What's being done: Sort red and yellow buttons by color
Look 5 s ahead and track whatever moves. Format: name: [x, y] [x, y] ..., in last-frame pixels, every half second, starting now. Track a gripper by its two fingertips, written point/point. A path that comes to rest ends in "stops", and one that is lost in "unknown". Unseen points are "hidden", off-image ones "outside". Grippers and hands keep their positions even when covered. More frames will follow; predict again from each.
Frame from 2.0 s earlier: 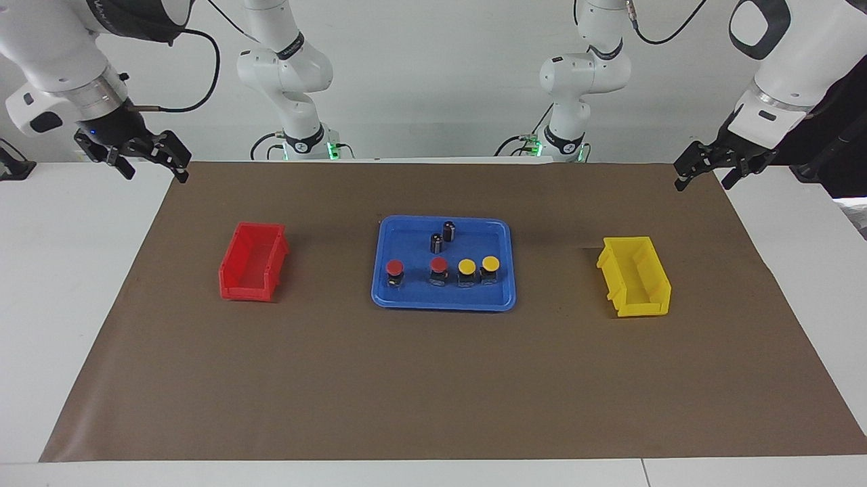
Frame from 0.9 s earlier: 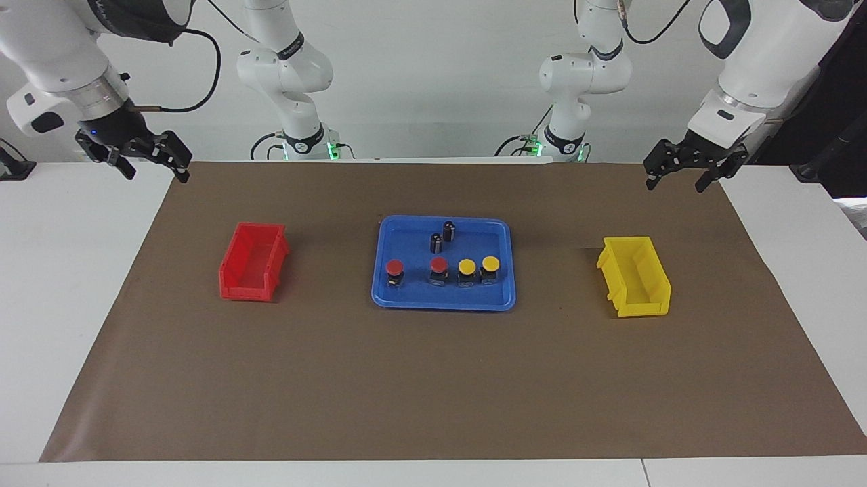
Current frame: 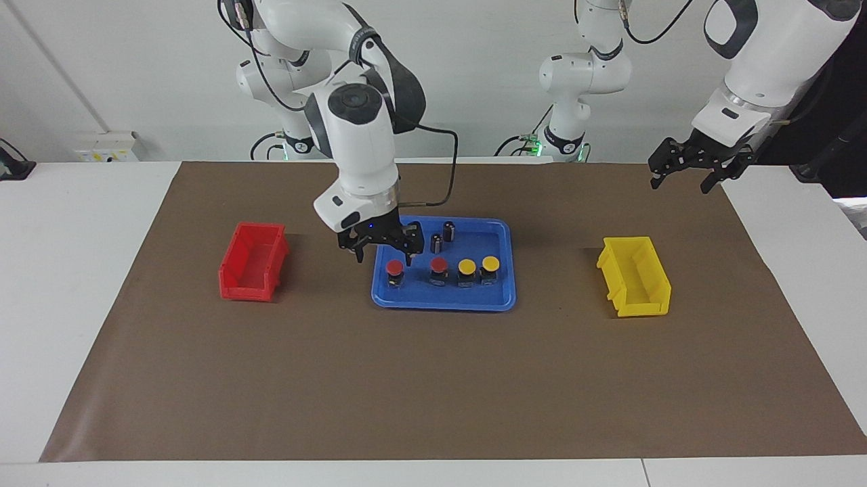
red button: [394, 272] [394, 272] [394, 272] [385, 270] [321, 257] [254, 244] [247, 243] [253, 245] stops
yellow button: [490, 269] [490, 269] [490, 269] [490, 269] [490, 269] [490, 269] [490, 269] [490, 269] [490, 269] [491, 268] [519, 246]
robot's left gripper: [658, 186]/[704, 189] [673, 186]/[719, 188] [673, 186]/[719, 188] [673, 186]/[719, 188] [649, 199]/[694, 198] [506, 232]/[544, 228] [491, 260]/[517, 256] [483, 261]/[506, 257] [483, 265]/[505, 261] [483, 269]/[498, 266] [498, 247]/[514, 243]
robot's right gripper: [362, 261]/[407, 264] [373, 275]/[410, 277] [379, 274]/[406, 276] [386, 274]/[403, 275] [315, 258]/[334, 259] [228, 238]/[246, 236] [234, 244]/[251, 242] [243, 247]/[260, 245] [244, 250]/[266, 247] [222, 239]/[248, 235] [243, 229]/[278, 226]

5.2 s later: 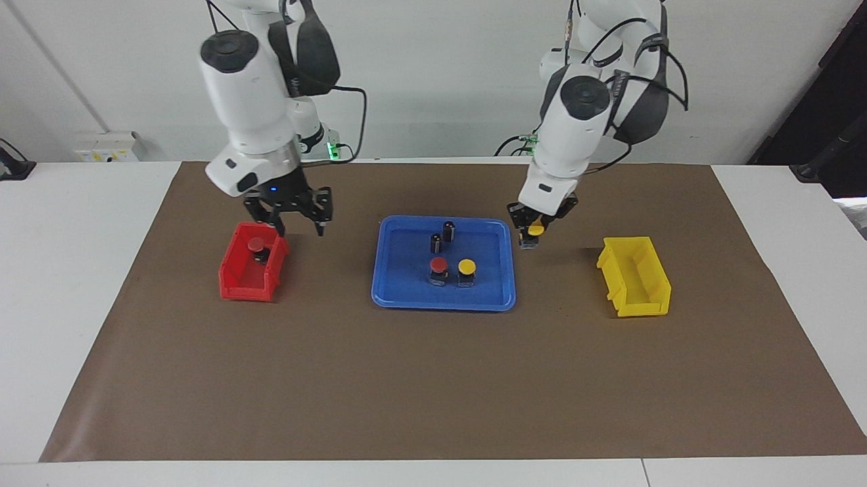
red button: [439, 271] [439, 271] [439, 271] [439, 271] [439, 271] [437, 270] [399, 266] [267, 255] [233, 264] [242, 269] [245, 271]
yellow button: [532, 235] [639, 235] [656, 255] [635, 262] stops
yellow button: [466, 272] [466, 272] [466, 272] [466, 272] [466, 272] [466, 272] [466, 272] [466, 272] [466, 272] [466, 272] [484, 267]
robot's left gripper: [522, 234]/[538, 230] [637, 231]/[653, 227] [654, 253]/[669, 249] [633, 259]/[648, 257] [624, 263]/[639, 261] [621, 263]/[643, 261] [649, 236]/[684, 233] [617, 210]/[658, 208] [479, 241]/[516, 236] [451, 268]/[487, 261] [460, 274]/[479, 271]
robot's right gripper: [282, 234]/[318, 232] [404, 252]/[435, 254] [420, 268]/[449, 269] [420, 271]/[449, 273] [421, 270]/[448, 273] [427, 273]/[444, 274] [390, 269]/[405, 271] [255, 256]/[272, 256] [225, 266]/[241, 265] [234, 272]/[249, 270] [237, 273]/[252, 272]

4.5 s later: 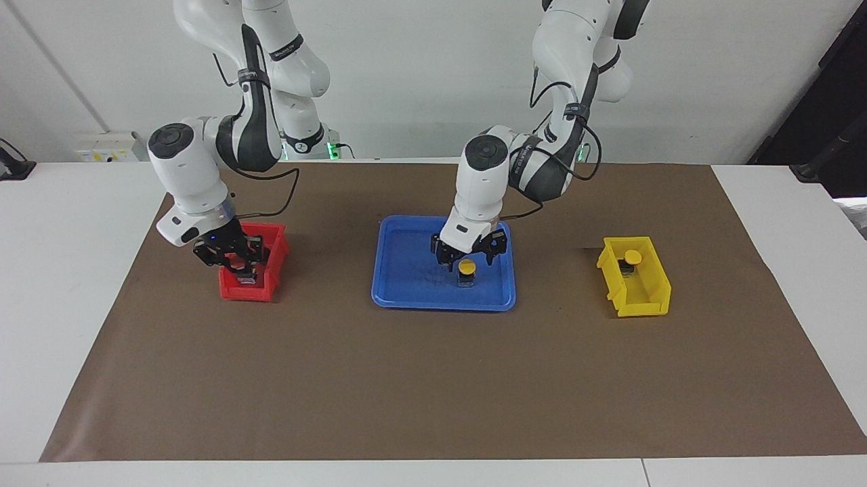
yellow button: [466, 272] [485, 267] [505, 262] [577, 267] [642, 280] [648, 289] [642, 291] stops
robot's left gripper: [451, 269]/[486, 263] [461, 274]/[478, 271] [472, 262]/[488, 258] [584, 268]/[601, 264] [649, 274]/[666, 269] [647, 289]/[663, 285] [640, 291]/[655, 288] [635, 293]/[653, 289] [641, 288]/[664, 283] [657, 272]/[691, 264] [659, 206]/[706, 204]
robot's right gripper: [234, 272]/[250, 271] [238, 274]/[253, 272] [236, 278]/[259, 275] [217, 264]/[243, 261] [165, 200]/[216, 197] [137, 169]/[190, 170] [122, 165]/[174, 167] [126, 166]/[178, 168] stops

